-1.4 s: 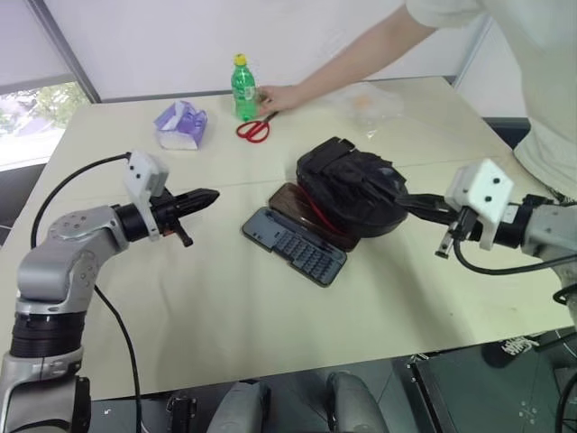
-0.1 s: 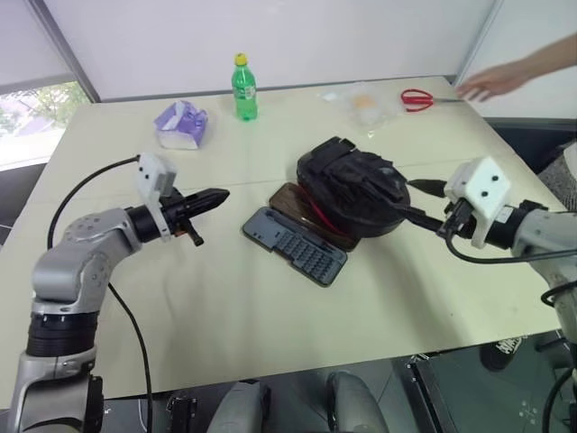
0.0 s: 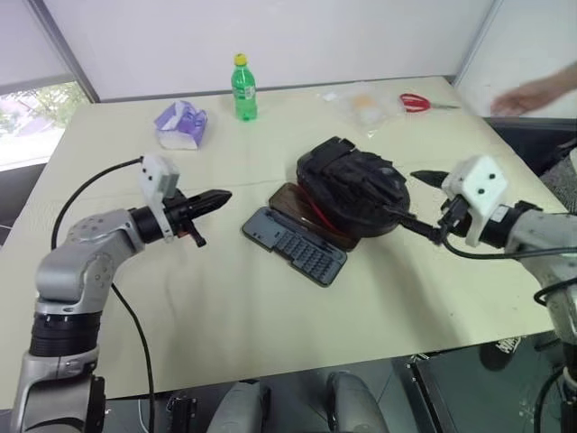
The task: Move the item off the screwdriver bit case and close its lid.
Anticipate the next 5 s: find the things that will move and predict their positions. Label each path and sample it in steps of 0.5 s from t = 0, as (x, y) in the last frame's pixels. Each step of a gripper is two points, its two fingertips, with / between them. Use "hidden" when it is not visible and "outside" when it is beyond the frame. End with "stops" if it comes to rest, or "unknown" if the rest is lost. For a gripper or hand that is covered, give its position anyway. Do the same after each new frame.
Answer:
black and red boxing pad: (352, 189) (353, 186) (354, 184) (358, 183) (403, 167) (487, 176) (515, 198) stops
left gripper: (232, 192)/(232, 195) (233, 197)/(233, 200) (235, 203)/(235, 205) (236, 203)/(236, 206) (238, 203)/(238, 205) (243, 202)/(243, 204) (244, 200)/(244, 203) (244, 202)/(244, 205) (244, 205)/(244, 207) stops
right gripper: (410, 174)/(383, 208) (393, 173)/(373, 199) (375, 171)/(364, 189) (372, 173)/(366, 183) (403, 158)/(399, 164) (479, 164)/(474, 168) (512, 185)/(505, 188) (529, 173)/(490, 175) (468, 185)/(435, 191) (387, 204)/(371, 216) (339, 219)/(334, 231)

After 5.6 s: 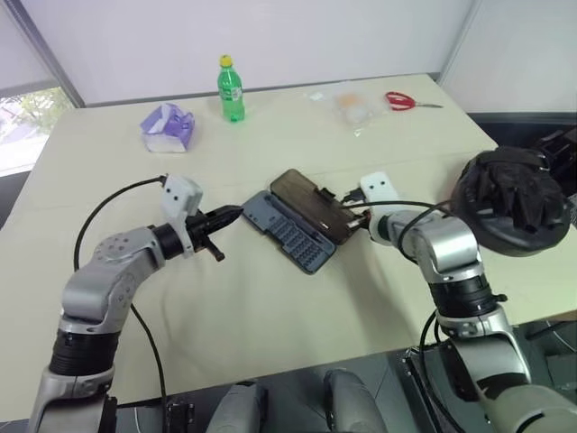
screwdriver bit case: (300, 220) (286, 233) (277, 258) (276, 273) (279, 285) (282, 298) stops
left gripper: (243, 207)/(243, 210) (243, 204)/(243, 207) (243, 203)/(243, 206) (242, 204)/(242, 206) (242, 203)/(242, 206) (243, 203)/(243, 206) (246, 213)/(246, 216) (254, 227)/(254, 230) (255, 309)/(255, 312) (265, 317)/(265, 320) (267, 315)/(267, 318)
right gripper: (342, 219)/(340, 225) (336, 214)/(335, 218) (327, 223)/(326, 227) (321, 229)/(320, 232) (316, 232)/(316, 236) (311, 236)/(312, 240) (308, 222)/(309, 241) (303, 199)/(304, 244) (303, 197)/(290, 236) (293, 207)/(288, 249) (290, 216)/(292, 255)

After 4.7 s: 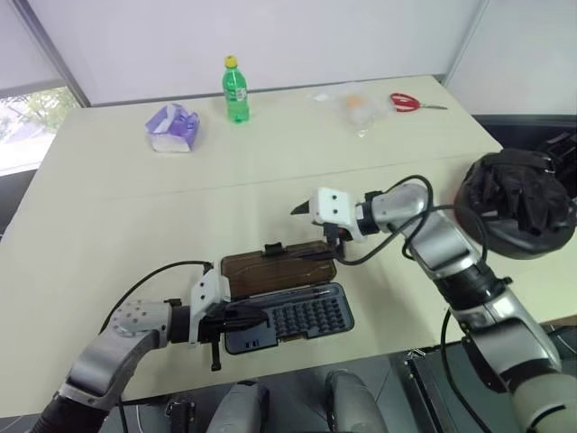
screwdriver bit case: (282, 298) (282, 298) (281, 297) (280, 295) (279, 293) (279, 292) (279, 292) (282, 291) (286, 301) (290, 311) (292, 313)
left gripper: (268, 315)/(268, 318) (266, 315)/(266, 318) (263, 314)/(263, 317) (260, 309)/(260, 312) (249, 273)/(249, 276) (228, 228)/(228, 230) (230, 240)/(230, 243) (242, 248)/(242, 252) (249, 266)/(249, 269) (262, 293)/(262, 296) (270, 290)/(270, 292)
right gripper: (290, 213)/(293, 255) (290, 219)/(292, 255) (289, 233)/(289, 252) (289, 243)/(289, 248) (290, 240)/(290, 243) (288, 235)/(289, 238) (287, 231)/(288, 236) (297, 212)/(299, 240) (327, 189)/(324, 233) (343, 186)/(335, 230) (335, 208)/(328, 244)

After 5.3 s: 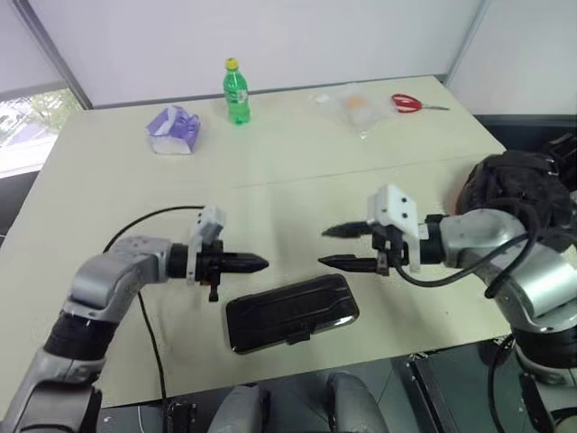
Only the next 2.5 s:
left gripper: (269, 262)/(269, 265) (282, 263)/(282, 266) (292, 272)/(292, 275) (301, 280)/(301, 283) (298, 278)/(298, 281) (294, 272)/(294, 275)
right gripper: (322, 234)/(317, 260) (303, 320)/(303, 324) (301, 341)/(301, 343) (298, 338)/(298, 341) (300, 333)/(300, 337) (326, 329)/(326, 333)

